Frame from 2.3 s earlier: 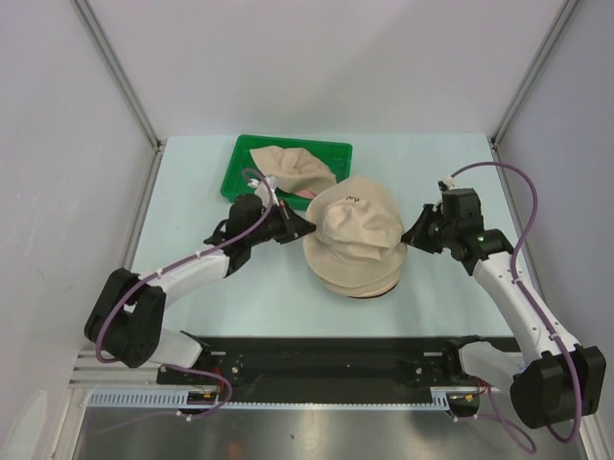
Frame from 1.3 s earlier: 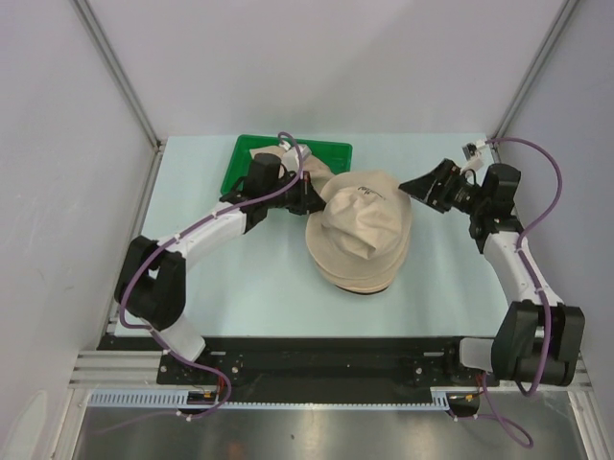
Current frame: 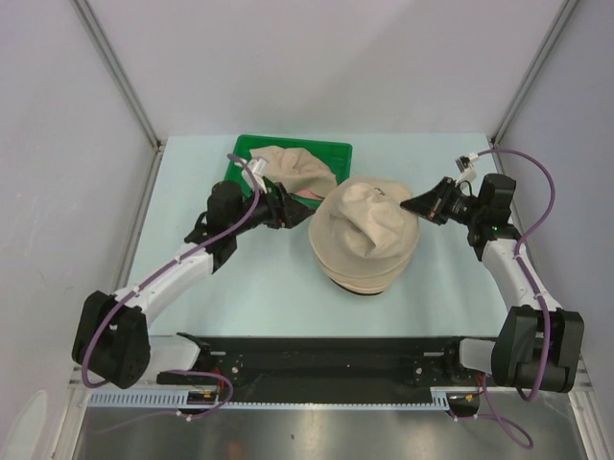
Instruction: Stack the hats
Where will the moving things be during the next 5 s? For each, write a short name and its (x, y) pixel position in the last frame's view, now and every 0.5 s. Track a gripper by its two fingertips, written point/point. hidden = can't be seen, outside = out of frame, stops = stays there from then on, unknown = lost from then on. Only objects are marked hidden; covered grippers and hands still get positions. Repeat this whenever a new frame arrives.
stack of beige and black hats: (363, 245) (363, 245) (365, 245) (366, 245) (364, 245) (362, 244) (359, 244) (353, 244) (349, 242) stops
robot's left gripper: (299, 208)/(315, 210) (309, 234)/(316, 232) (317, 224)/(317, 224) (319, 225)/(319, 225) (324, 229)/(324, 229) (328, 222)/(328, 222) (323, 222)/(323, 222) (314, 220)/(314, 220) (303, 224)/(303, 224) (304, 224)/(304, 224) (307, 218)/(307, 218)
robot's right gripper: (403, 204)/(403, 204) (403, 205)/(403, 205) (407, 206)/(407, 206) (416, 217)/(416, 217) (421, 224)/(421, 224) (408, 229)/(408, 229) (415, 232)/(435, 245) (418, 236)/(437, 245) (411, 220)/(425, 226) (403, 217)/(410, 222) (398, 243)/(398, 243)

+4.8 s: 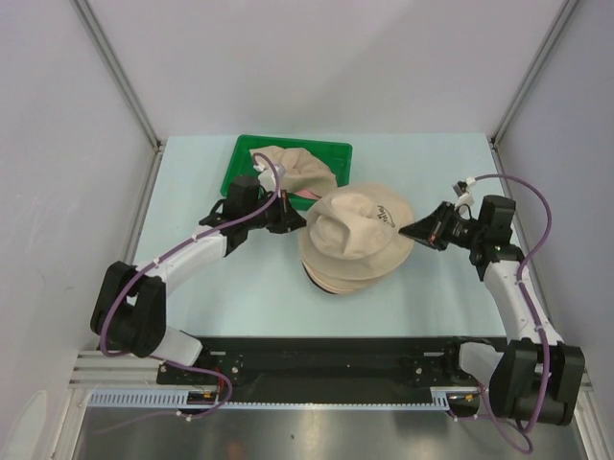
beige bucket hat with black lettering: (357, 232) (350, 235) (350, 231) (351, 231) (351, 231) (346, 234) (341, 235) (339, 232) (339, 230) stops
stack of beige and black hats: (350, 244) (343, 242) (340, 234) (340, 233) (340, 233) (340, 233) (337, 232) stops
robot's left gripper: (305, 222)/(305, 222) (309, 214)/(309, 214) (313, 200)/(313, 200) (302, 192)/(322, 195) (271, 179)/(299, 179) (291, 242)/(310, 242) (301, 256)/(316, 251) (292, 262)/(310, 255) (275, 247)/(296, 240) (287, 220)/(311, 214) (293, 220)/(316, 214)
robot's right gripper: (401, 231)/(401, 231) (388, 250)/(388, 250) (385, 257)/(401, 268) (408, 220)/(423, 230) (399, 205)/(409, 213) (396, 224)/(398, 227) (391, 237)/(392, 237) (382, 243)/(382, 244) (390, 242)/(402, 253) (405, 194)/(417, 203) (367, 204)/(379, 213)

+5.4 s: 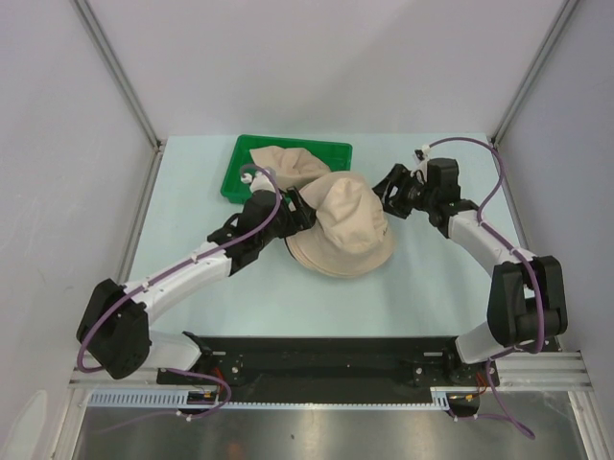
stack of beige and black hats: (338, 228) (339, 228) (340, 228) (340, 228) (332, 226) (331, 227) (337, 230) (345, 234) stops
robot's left gripper: (292, 221)/(315, 213) (284, 225)/(310, 216) (268, 205)/(294, 200) (295, 188)/(315, 188) (306, 190)/(325, 191) (289, 196)/(309, 196) (291, 220)/(312, 221) (275, 246)/(301, 245) (247, 178)/(273, 172) (261, 180)/(283, 170) (276, 161)/(276, 161)
robot's right gripper: (363, 198)/(376, 207) (368, 199)/(384, 209) (397, 195)/(417, 207) (405, 210)/(423, 223) (379, 228)/(393, 244) (372, 218)/(387, 235) (388, 202)/(404, 219) (402, 188)/(419, 206) (429, 178)/(448, 196) stops

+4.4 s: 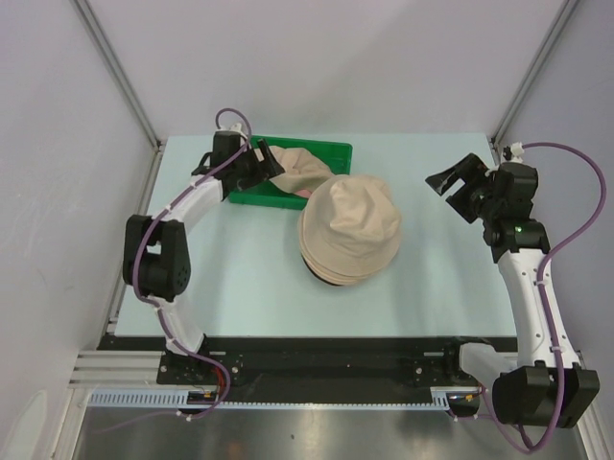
beige bucket hat with pink lining: (294, 171) (295, 167) (276, 158) (292, 157) (306, 163) (311, 186) (311, 185) (333, 170) (357, 158) (383, 175) (377, 204)
robot's left gripper: (261, 180)/(283, 170) (276, 163)/(276, 163) (271, 114)/(271, 114) (275, 80)/(275, 80) (290, 124)/(290, 124) (299, 142)/(299, 142) (298, 143)/(298, 143) (294, 144)/(294, 144) (300, 128)/(300, 128) (330, 142)/(330, 142) (325, 183)/(325, 183)
robot's right gripper: (429, 179)/(448, 197) (428, 178)/(447, 196) (423, 171)/(440, 188) (394, 141)/(410, 149) (371, 135)/(384, 134) (338, 148)/(350, 144) (327, 156)/(331, 153) (362, 135)/(362, 135) (390, 119)/(390, 119) (416, 117)/(416, 117) (392, 152)/(392, 152)

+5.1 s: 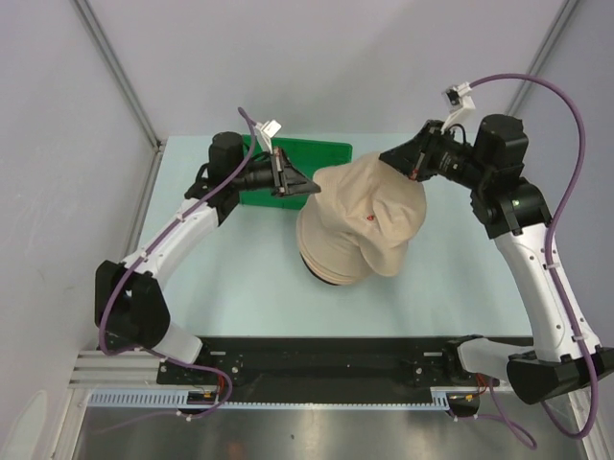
beige bucket hat with black lettering: (351, 226) (351, 226) (351, 226) (351, 226) (351, 226) (351, 226) (351, 226) (351, 226) (346, 225) (339, 222) (340, 221)
beige bucket hat with pink lining: (372, 211) (357, 204) (348, 202) (345, 202) (344, 202) (344, 196) (352, 202) (356, 218) (354, 220) (346, 217) (345, 214)
stack of beige and black hats: (347, 236) (347, 236) (347, 236) (347, 236) (347, 236) (347, 236) (347, 236) (347, 236) (342, 233) (335, 230) (338, 229)
robot's left gripper: (319, 188)/(319, 188) (302, 191)/(302, 191) (293, 193)/(293, 193) (289, 196)/(289, 196) (288, 197)/(288, 197) (289, 176)/(289, 176) (292, 182)/(292, 182) (306, 192)/(306, 192) (310, 199)/(310, 199) (308, 199)/(308, 199) (300, 205)/(300, 205)
robot's right gripper: (383, 154)/(383, 154) (381, 152)/(385, 152) (417, 171)/(430, 183) (396, 196)/(404, 209) (382, 201)/(386, 207) (391, 202)/(391, 202) (404, 202)/(404, 202) (406, 227)/(406, 227) (398, 231)/(398, 231) (386, 230)/(386, 230) (393, 221)/(393, 221)

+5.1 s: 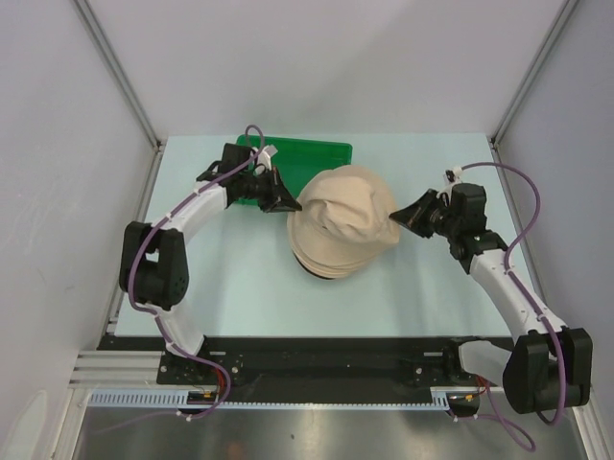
beige bucket hat with black lettering: (341, 221) (341, 221) (337, 219) (331, 216) (329, 216) (327, 216) (326, 216) stops
beige bucket hat with pink lining: (345, 214) (344, 214) (340, 212) (333, 210) (329, 208) stops
stack of beige and black hats: (339, 229) (339, 229) (335, 226) (330, 222) (327, 221) (325, 221) (324, 221) (320, 221) stops
robot's left gripper: (299, 209)/(299, 209) (299, 208)/(299, 208) (299, 205)/(299, 205) (299, 190)/(299, 190) (305, 188)/(305, 188) (304, 181)/(304, 181) (302, 180)/(302, 180) (261, 177)/(285, 173) (275, 211)/(284, 207) (274, 216)/(283, 210) (279, 216)/(281, 215)
robot's right gripper: (393, 216)/(393, 216) (389, 218)/(389, 218) (385, 219)/(385, 219) (375, 229)/(384, 232) (408, 215)/(426, 221) (378, 181)/(388, 187) (361, 185)/(363, 187) (366, 197)/(366, 197) stops

